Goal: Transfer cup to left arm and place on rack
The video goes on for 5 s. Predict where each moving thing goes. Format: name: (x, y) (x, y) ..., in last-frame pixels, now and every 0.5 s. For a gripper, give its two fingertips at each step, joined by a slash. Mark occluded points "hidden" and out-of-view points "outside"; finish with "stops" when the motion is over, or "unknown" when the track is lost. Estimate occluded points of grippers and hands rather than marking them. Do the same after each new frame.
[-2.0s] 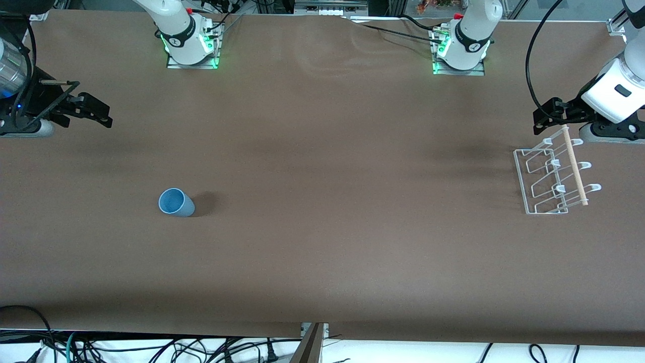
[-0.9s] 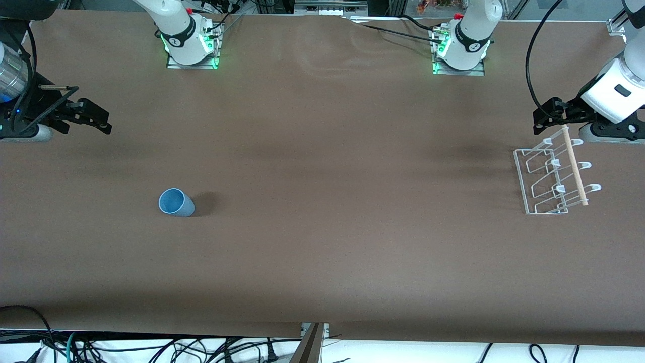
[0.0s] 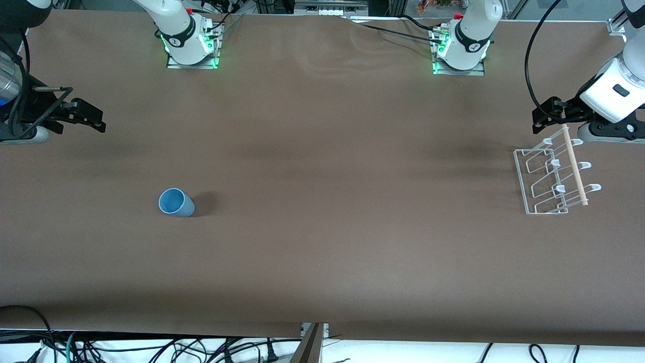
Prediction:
blue plastic cup: (176, 203) (176, 203) (176, 203) (176, 203) (176, 203) (176, 203) (176, 203) (176, 203) (176, 203) (180, 205) (192, 214)
robot's right gripper: (63, 130)/(102, 129) (66, 132)/(105, 131) (68, 133)/(106, 132) (69, 136)/(108, 132) (73, 135)/(111, 131) (100, 168)/(133, 165) (126, 201)/(155, 199) (137, 208)/(165, 206) (148, 208)/(172, 206) (168, 208)/(171, 208) (179, 213)/(180, 213)

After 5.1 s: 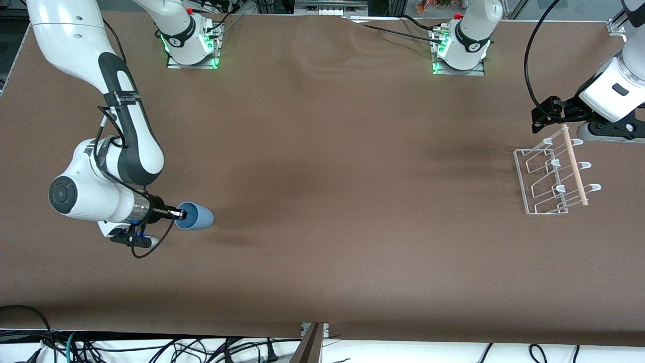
blue plastic cup: (195, 216) (258, 209) (312, 190) (348, 167) (373, 146) (377, 142) (376, 143) (384, 144) (404, 142) (424, 140) (436, 138)
robot's left gripper: (534, 129)/(576, 132) (534, 129)/(576, 132) (523, 128)/(563, 132) (468, 125)/(499, 138) (439, 130)/(461, 158) (400, 118)/(413, 155) (382, 128)/(391, 165) (374, 133)/(380, 162) (376, 133)/(382, 162) (401, 126)/(406, 154) (479, 116)/(486, 142)
robot's right gripper: (183, 215)/(184, 215) (252, 207)/(253, 207) (314, 177)/(315, 178) (335, 162)/(336, 163) (361, 139)/(362, 140) (364, 136)/(365, 137) (364, 137)/(365, 138) (363, 140)/(364, 141) (351, 140)/(364, 150) (278, 156)/(296, 176) (167, 164)/(182, 186)

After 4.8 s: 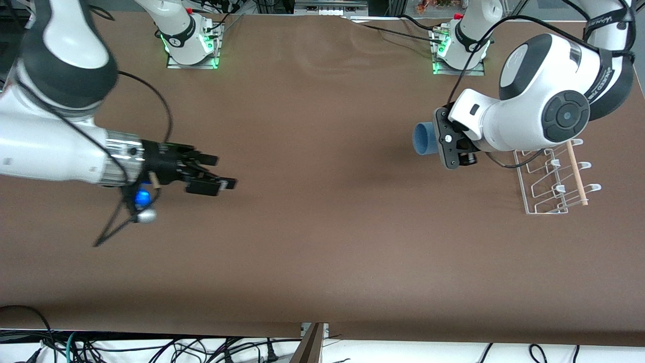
blue plastic cup: (436, 138) hidden (578, 130) (568, 123) (563, 120) (558, 123) (552, 127) (542, 152) stops
robot's left gripper: (443, 122)/(448, 149) (536, 109)/(548, 135) (568, 123)/(584, 147) (561, 117)/(576, 137) (563, 111)/(577, 128) (558, 116)/(571, 133) (552, 121)/(564, 137) (548, 120)/(562, 140) (540, 121)/(557, 140) (501, 118)/(532, 129) (492, 128)/(528, 133)
robot's right gripper: (217, 162)/(234, 183) (108, 165)/(120, 188) (65, 141)/(82, 161) (52, 133)/(82, 148) (33, 135)/(67, 142) (41, 130)/(78, 134) (43, 130)/(81, 134) (52, 132)/(90, 134) stops

